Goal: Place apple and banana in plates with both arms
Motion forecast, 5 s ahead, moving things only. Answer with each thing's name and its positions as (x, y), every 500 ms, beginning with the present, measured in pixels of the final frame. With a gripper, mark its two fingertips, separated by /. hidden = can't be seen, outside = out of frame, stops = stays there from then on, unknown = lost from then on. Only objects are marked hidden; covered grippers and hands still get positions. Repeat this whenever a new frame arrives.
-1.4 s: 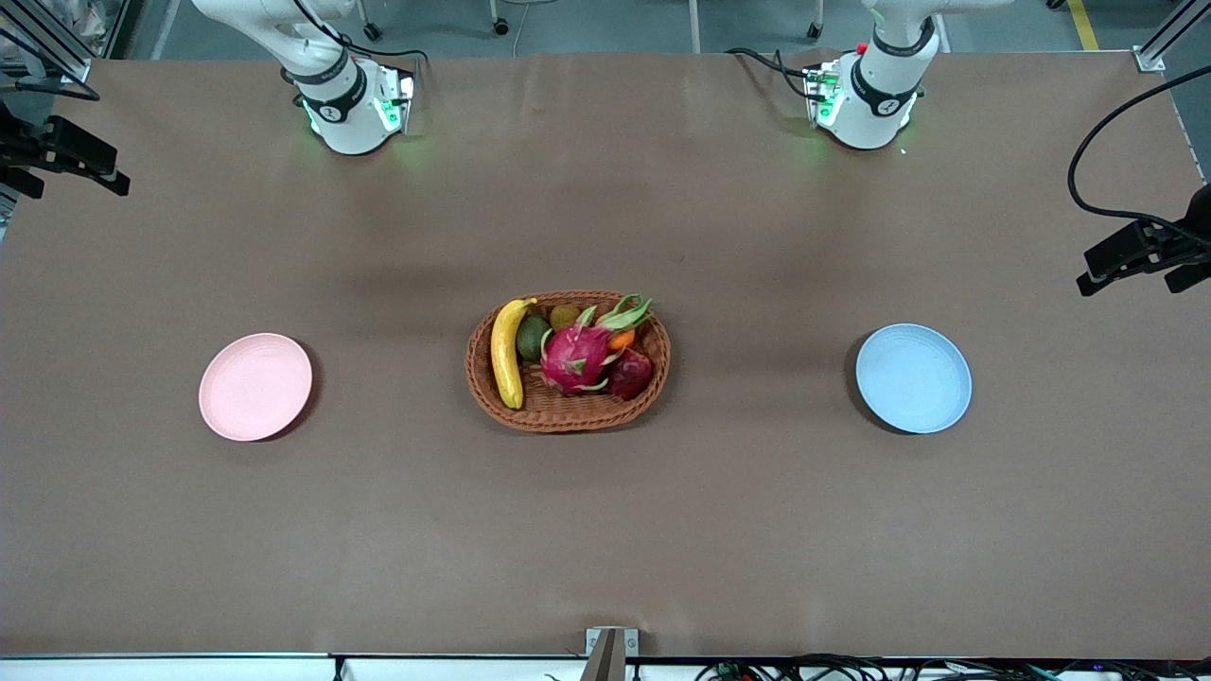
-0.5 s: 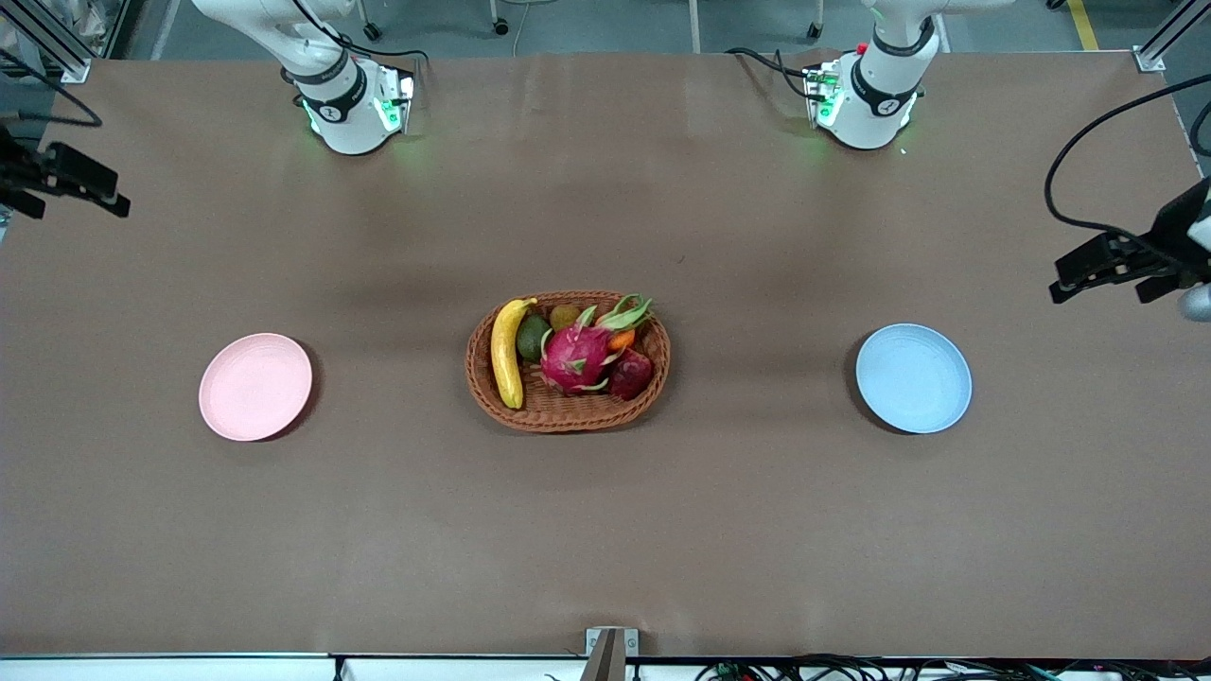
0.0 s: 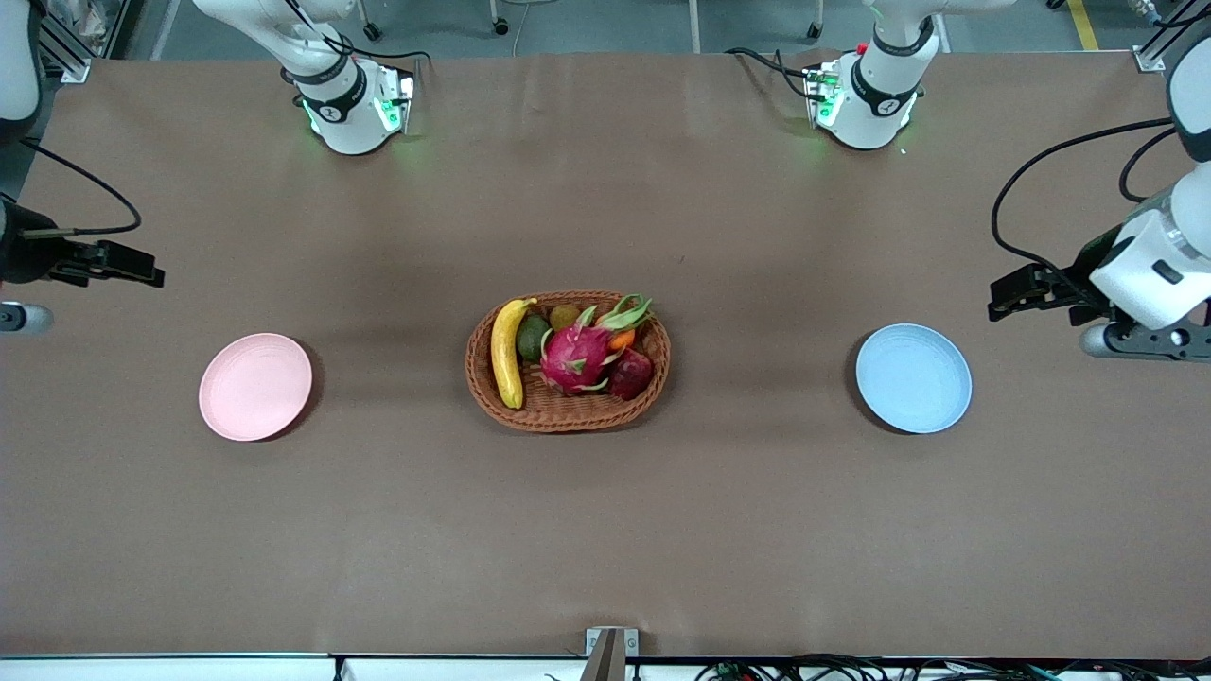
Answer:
yellow banana: (507, 352) (507, 352) (507, 352) (507, 352) (507, 352) (507, 352) (510, 354) (516, 358) (507, 361) (433, 372) (331, 378)
robot's left gripper: (993, 315)/(1068, 319) (875, 322)/(941, 323) (754, 340)/(815, 331) (671, 345)/(727, 333) (650, 362)/(702, 350) (624, 374)/(673, 360) (613, 381)/(659, 362) (609, 379)/(652, 358) (605, 375)/(648, 353) stops
robot's right gripper: (90, 279)/(159, 279) (285, 284)/(344, 305) (440, 280)/(483, 316) (506, 278)/(543, 313) (506, 281)/(539, 313) (506, 288)/(535, 318) (512, 293)/(534, 314) (521, 303)/(524, 307) (514, 304)/(518, 307) (438, 304)/(442, 307) (291, 321)/(296, 323)

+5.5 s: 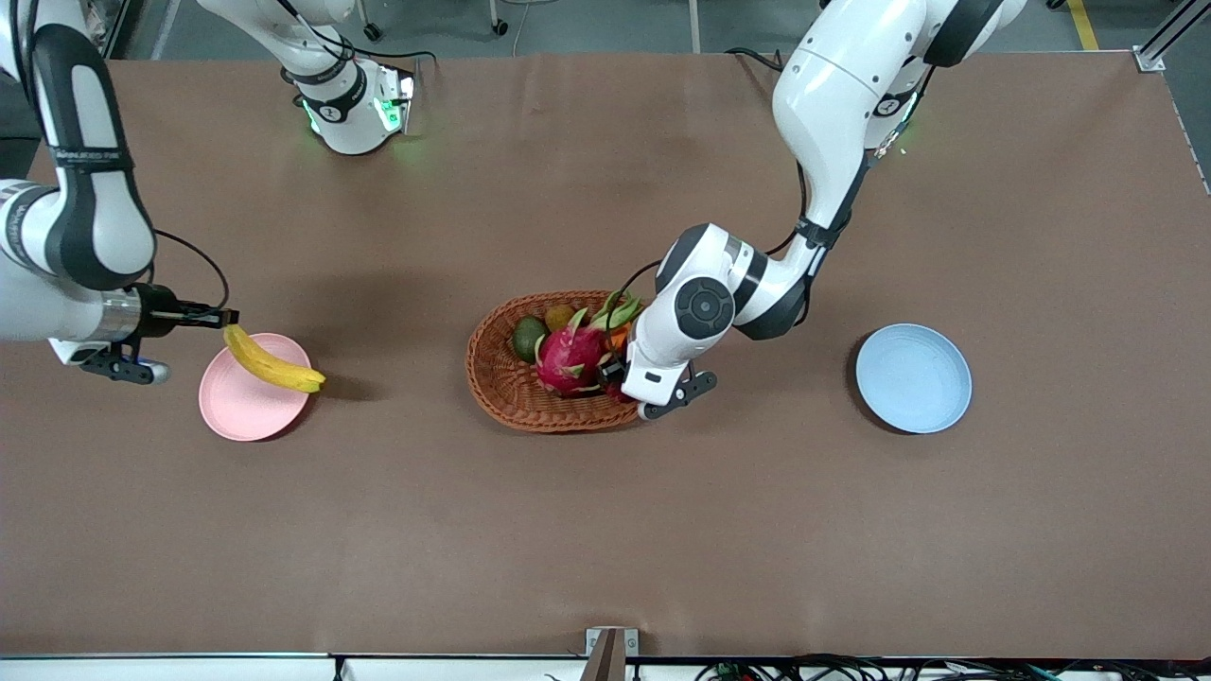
dark red apple: (628, 378) (633, 376) (666, 373) (734, 376) (823, 375) (887, 373) (936, 369) (920, 369) stops
robot's left gripper: (607, 376)/(640, 359) (613, 370)/(648, 353) (644, 368)/(681, 349) (718, 371)/(758, 354) (812, 367)/(855, 356) (881, 365)/(924, 361) (924, 361)/(964, 361) (908, 360)/(946, 361) (904, 360)/(942, 361) (899, 361)/(947, 362) (935, 352)/(993, 352)
robot's right gripper: (230, 315)/(235, 316) (211, 323)/(215, 323) (202, 328)/(218, 330) (160, 340)/(205, 340) (122, 314)/(177, 318) (62, 296)/(134, 301) (81, 287)/(154, 289) (74, 270)/(148, 272) (52, 241)/(130, 243) (35, 203)/(116, 205) (36, 209)/(117, 207)

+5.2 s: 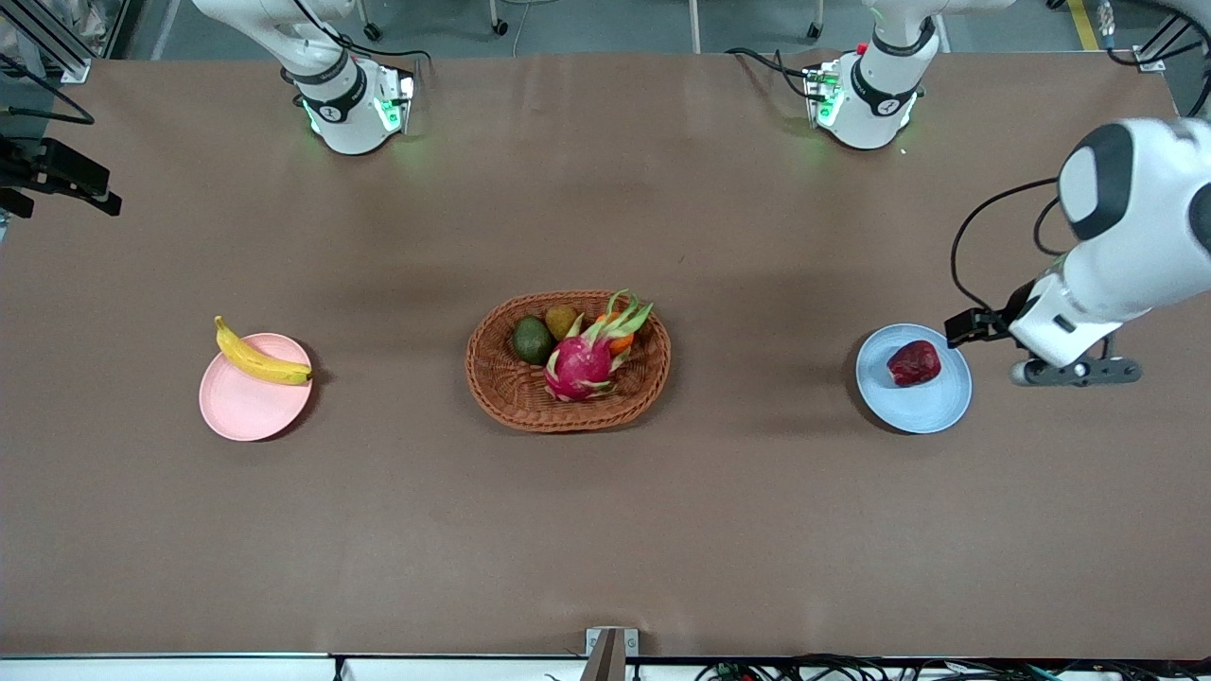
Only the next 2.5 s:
robot's left gripper: (953, 343)/(1016, 342) (977, 305)/(1049, 298) (1025, 276)/(1099, 270) (1064, 271)/(1142, 266) (1077, 270)/(1157, 265) (1071, 269)/(1155, 266)

